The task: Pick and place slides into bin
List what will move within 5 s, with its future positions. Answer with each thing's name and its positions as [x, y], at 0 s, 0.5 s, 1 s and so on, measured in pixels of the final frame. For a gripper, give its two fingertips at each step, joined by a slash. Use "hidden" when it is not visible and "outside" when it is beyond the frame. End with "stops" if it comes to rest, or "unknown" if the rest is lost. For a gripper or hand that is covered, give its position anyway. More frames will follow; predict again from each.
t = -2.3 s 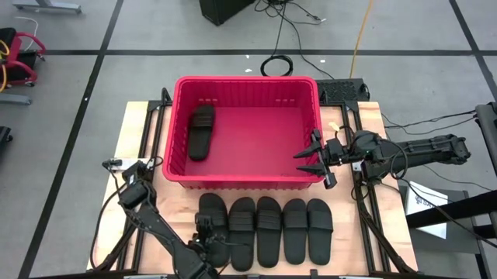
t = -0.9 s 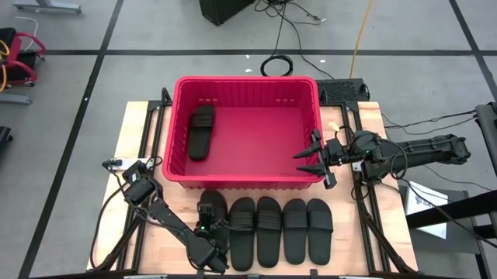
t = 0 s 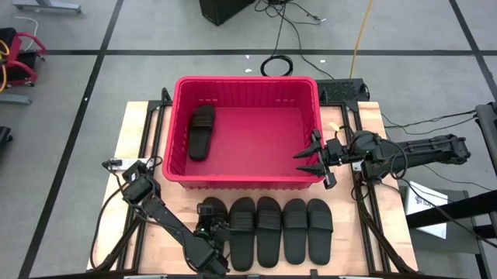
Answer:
black slide sandal: [214, 232] [214, 242] [212, 232] [214, 186] [208, 148] [202, 136] [200, 141] [199, 149] [199, 152] [199, 154] [199, 156]
robot's left gripper: [211, 215]/[211, 215] [212, 225]/[212, 225] [214, 209]/[214, 209] [214, 165]/[214, 166] [206, 119]/[207, 119] [200, 117]/[200, 118] [198, 122]/[198, 122] [197, 131]/[197, 131] [199, 137]/[200, 137] [198, 140]/[198, 140] [195, 143]/[195, 144]
robot's right gripper: [297, 166]/[294, 157] [297, 166]/[294, 157] [297, 167]/[294, 158] [295, 164]/[293, 155] [293, 152]/[293, 143] [293, 134]/[295, 125] [294, 130]/[296, 121] [294, 130]/[296, 122] [294, 131]/[295, 123] [289, 131]/[290, 123] [289, 131]/[290, 123]

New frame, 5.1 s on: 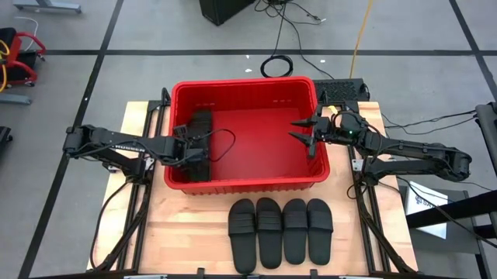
robot's left gripper: [195, 144]/[195, 145] [194, 142]/[196, 150] [199, 139]/[201, 149] [201, 141]/[203, 151] [199, 132]/[202, 142] [201, 140]/[204, 149] [205, 128]/[208, 138] [207, 118]/[211, 129] [208, 119]/[213, 130] [215, 144]/[220, 156] [224, 178]/[227, 189]
robot's right gripper: [289, 131]/[290, 123] [289, 131]/[290, 123] [289, 131]/[290, 123] [289, 131]/[290, 123] [289, 131]/[290, 123] [289, 131]/[290, 123] [289, 131]/[290, 123] [289, 130]/[291, 122] [291, 134]/[291, 126] [296, 154]/[294, 145] [302, 171]/[298, 161]

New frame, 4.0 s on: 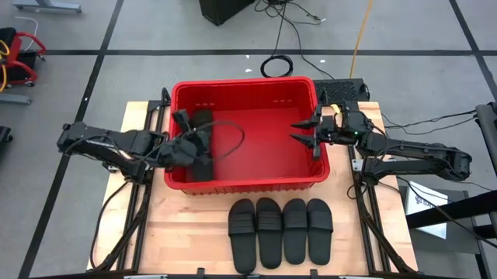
robot's left gripper: [208, 119]/[213, 130] [215, 144]/[220, 156] [224, 178]/[227, 189] [235, 208]/[237, 219] [239, 229]/[240, 240] [245, 241]/[245, 252] [247, 232]/[246, 243] [242, 225]/[242, 236] [243, 218]/[243, 229] [243, 216]/[244, 223] [244, 219]/[244, 219]
robot's right gripper: [291, 134]/[291, 126] [296, 154]/[294, 145] [302, 171]/[298, 161] [305, 184]/[302, 174] [309, 189]/[306, 178] [305, 192]/[302, 182] stops

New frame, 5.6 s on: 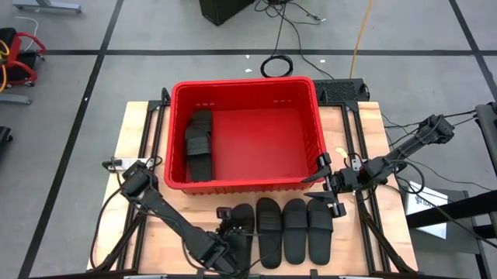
black slide sandal: [240, 242] [236, 241] [231, 233] [224, 183] [223, 153] [222, 137] [224, 129] stops
robot's left gripper: [241, 225]/[241, 225] [237, 229]/[237, 230] [234, 215]/[234, 215] [223, 163]/[223, 164] [218, 130]/[218, 131] [219, 118]/[219, 118] [221, 113]/[222, 113] [223, 116]/[224, 117] [224, 123]/[224, 124] [223, 118]/[223, 119] [222, 120]/[223, 122]
robot's right gripper: [305, 193]/[303, 183] [304, 194]/[301, 184] [302, 196]/[299, 186] [297, 184]/[297, 173] [296, 153]/[298, 144] [298, 132]/[301, 123] [298, 120]/[302, 112] [294, 119]/[298, 111] stops

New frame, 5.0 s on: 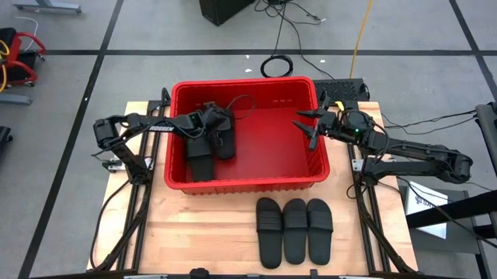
robot's left gripper: [222, 120]/[223, 122] [221, 119]/[223, 129] [223, 124]/[225, 134] [224, 122]/[227, 134] [227, 126]/[230, 138] [227, 138]/[231, 151] [231, 164]/[235, 177] [245, 192]/[247, 205] [254, 215]/[255, 228] [262, 231]/[262, 244] [269, 232]/[269, 244]
robot's right gripper: [293, 120]/[296, 112] [293, 120]/[296, 112] [293, 120]/[296, 112] [293, 120]/[296, 112] [293, 127]/[294, 119] [297, 144]/[296, 135] [301, 158]/[298, 148] [306, 173]/[301, 163] [306, 176]/[302, 166] [307, 186]/[302, 177] [306, 186]/[301, 176]

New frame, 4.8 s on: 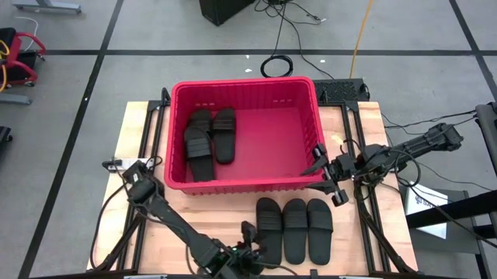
black slide sandal: [269, 232] [269, 232] [269, 233] [269, 233] [269, 232] [268, 232] [268, 232] [268, 232] [264, 236] [259, 238] [249, 231]
robot's left gripper: [269, 235]/[268, 248] [268, 227]/[267, 239] [268, 223]/[267, 235] [269, 214]/[269, 226] [269, 214]/[269, 224] [269, 217]/[269, 220] [269, 219]/[269, 219] [269, 219]/[269, 220] [265, 222]/[265, 222] [260, 223]/[260, 223] [250, 213]/[250, 213]

